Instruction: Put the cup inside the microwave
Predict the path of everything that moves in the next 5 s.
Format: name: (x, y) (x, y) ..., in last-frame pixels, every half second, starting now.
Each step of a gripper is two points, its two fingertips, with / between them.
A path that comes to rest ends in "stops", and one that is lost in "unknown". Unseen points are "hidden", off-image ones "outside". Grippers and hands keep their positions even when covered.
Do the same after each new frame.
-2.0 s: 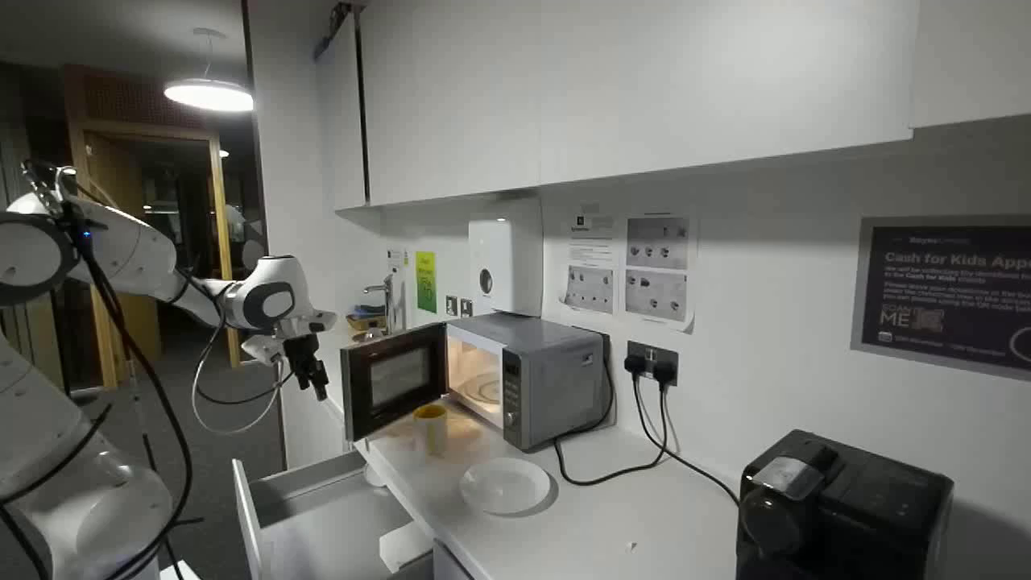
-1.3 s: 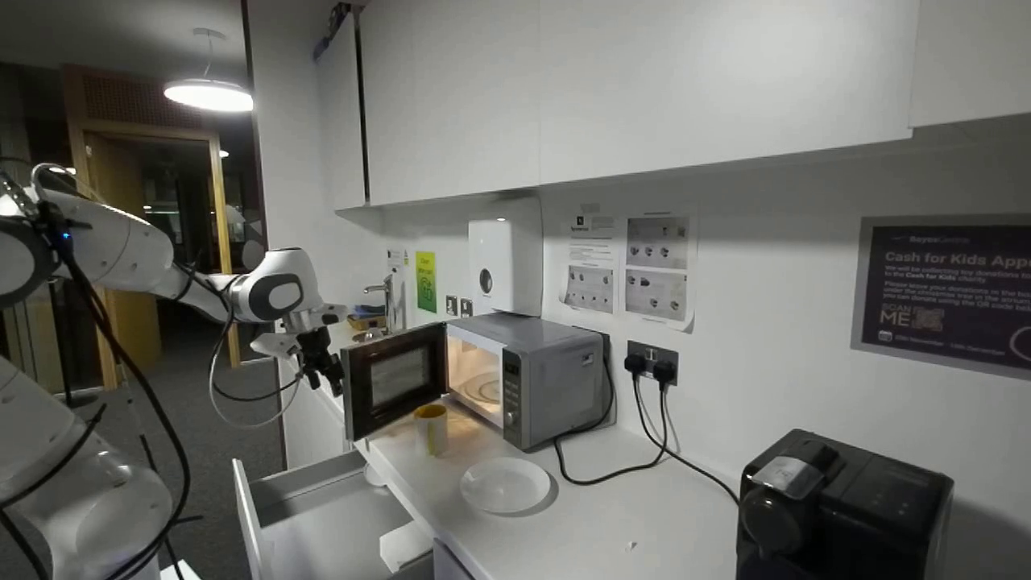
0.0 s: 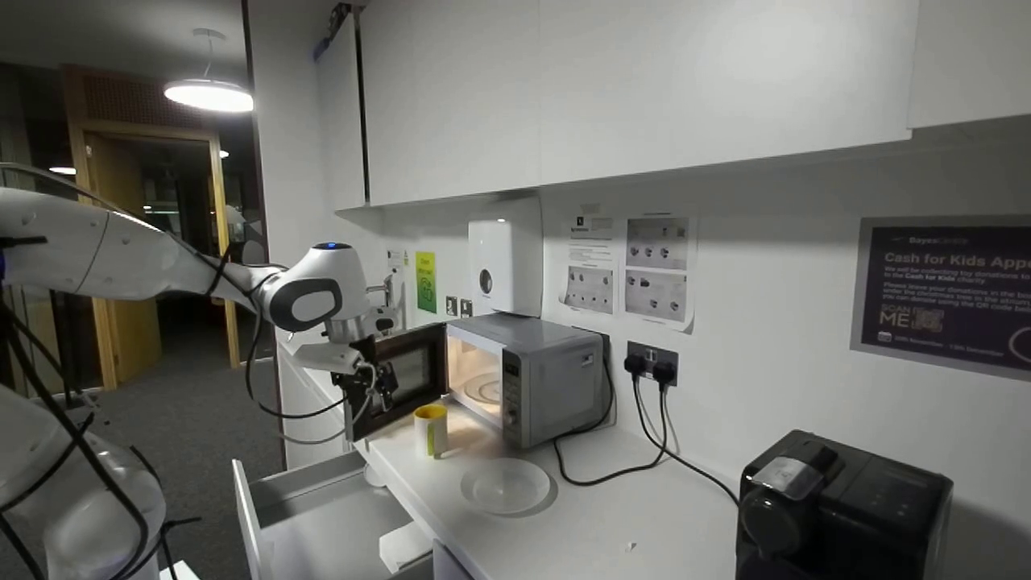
gripper: (389, 408)/(355, 403) (388, 408)/(355, 403) (400, 413)/(362, 410) (434, 419)/(395, 421) (435, 424)/(396, 426) (441, 425)/(402, 427) (443, 426)/(404, 428) (442, 426)/(404, 430) (447, 433)/(410, 440) (458, 427)/(422, 436) (457, 424)/(422, 433)

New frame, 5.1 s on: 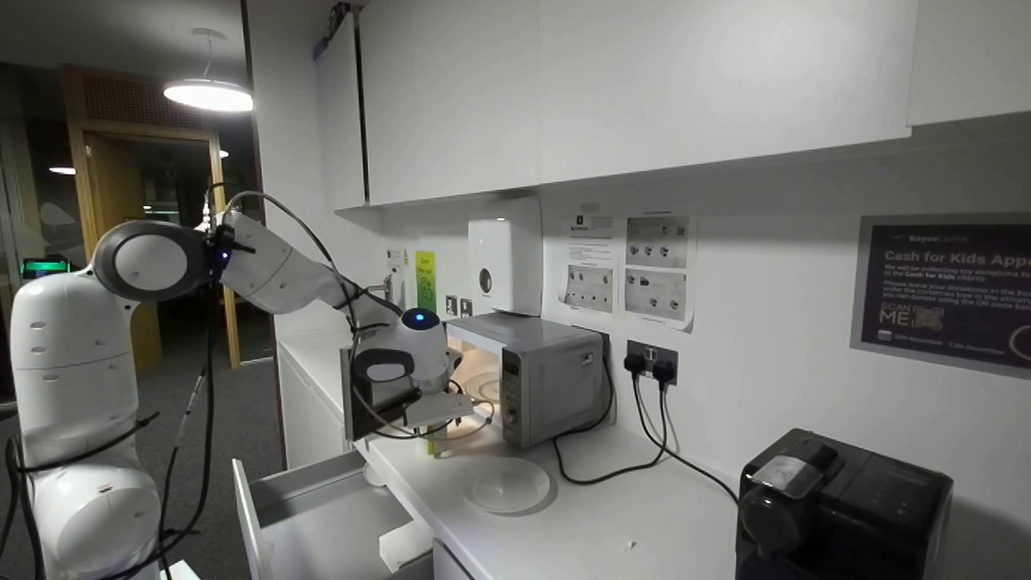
yellow and white mug: (430, 429) (431, 429) (432, 429) (434, 428) (443, 421) (453, 404) (456, 394) (461, 386) (469, 383) stops
gripper: (456, 424)/(421, 433) (450, 427)/(421, 434) (440, 429)/(431, 431) (439, 429)/(432, 430) (446, 422)/(439, 422) (452, 407)/(445, 407) (451, 396)/(445, 396) (456, 387)/(451, 387) (464, 384)/(459, 384) stops

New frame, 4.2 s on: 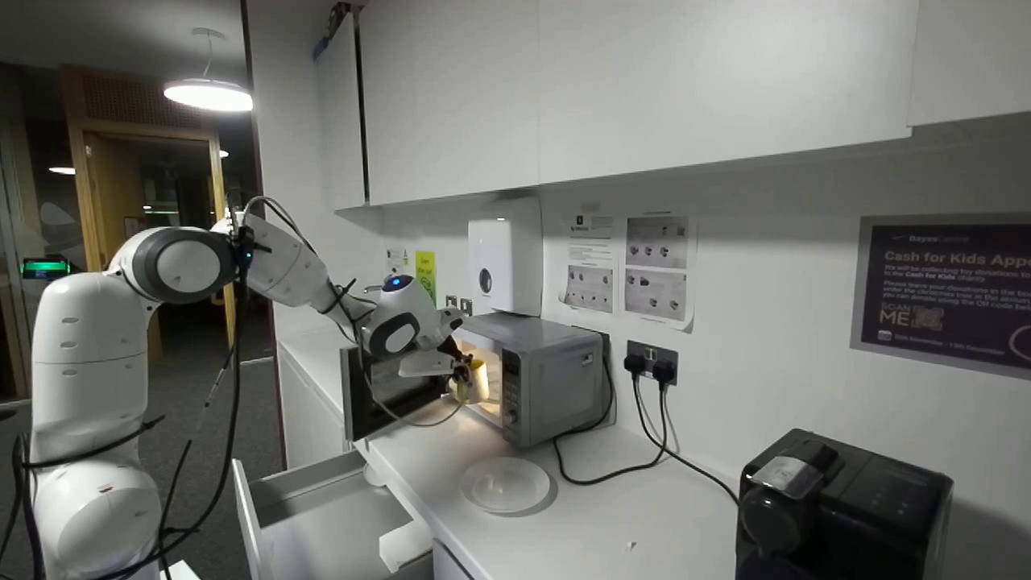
gripper: (467, 382)/(462, 383) (468, 379)/(463, 379) (471, 381)/(466, 380) (475, 381)/(470, 381) (478, 380)/(473, 380) (479, 379)/(475, 379) (479, 378)/(474, 378) (481, 380)/(475, 380) (483, 381)/(478, 381) (485, 379)/(479, 379) (490, 370)/(470, 370)

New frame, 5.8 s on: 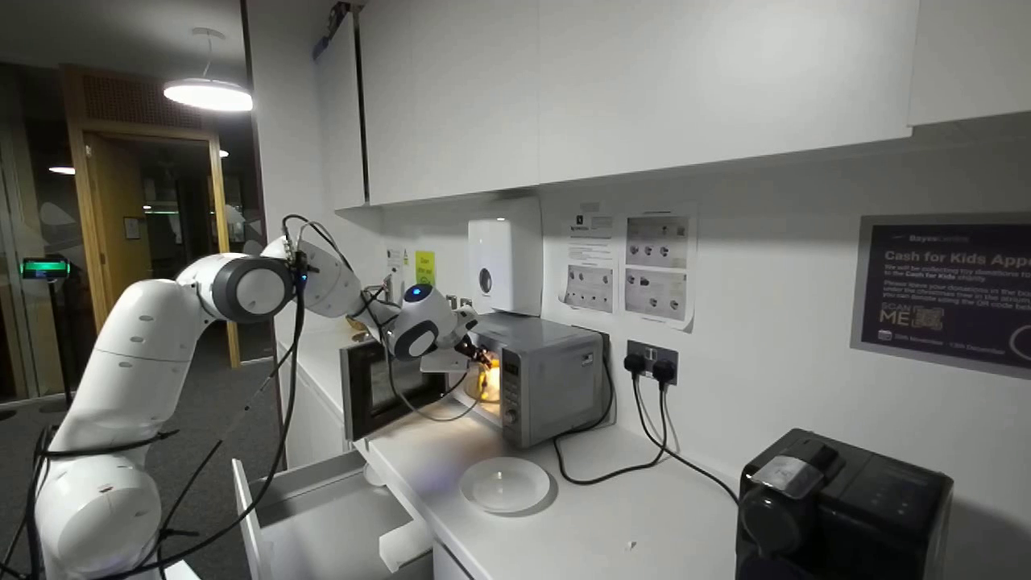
gripper: (489, 368)/(463, 368) (485, 367)/(459, 368) (473, 367)/(446, 368) (457, 374)/(428, 373) (451, 367)/(421, 368) (445, 352)/(415, 352) (435, 342)/(405, 343) (426, 335)/(396, 336) (411, 330)/(378, 334) (404, 320)/(370, 328) (395, 316)/(363, 326)

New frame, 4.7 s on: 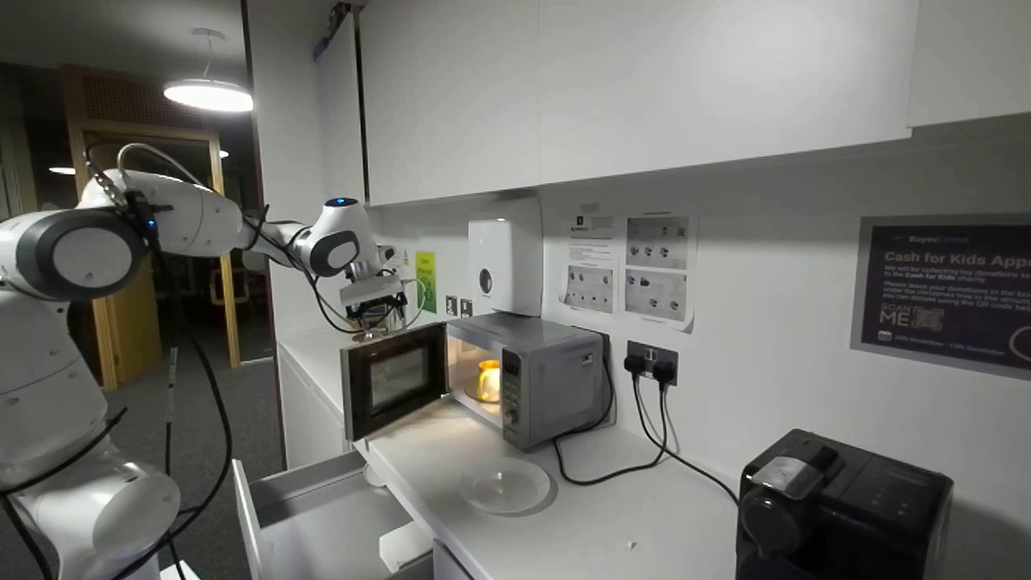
microwave door: (396, 380) (396, 380) (401, 381) (407, 383) (416, 384) (431, 385) (448, 385) (454, 383) (460, 382) stops
gripper: (401, 318)/(368, 328) (390, 314)/(359, 324) (382, 319)/(352, 328) (392, 345)/(362, 351) (401, 357)/(372, 364) (417, 348)/(387, 359) (438, 348)/(406, 358) (457, 354)/(424, 364) (444, 348)/(412, 358) (418, 337)/(383, 344) (415, 324)/(380, 332)

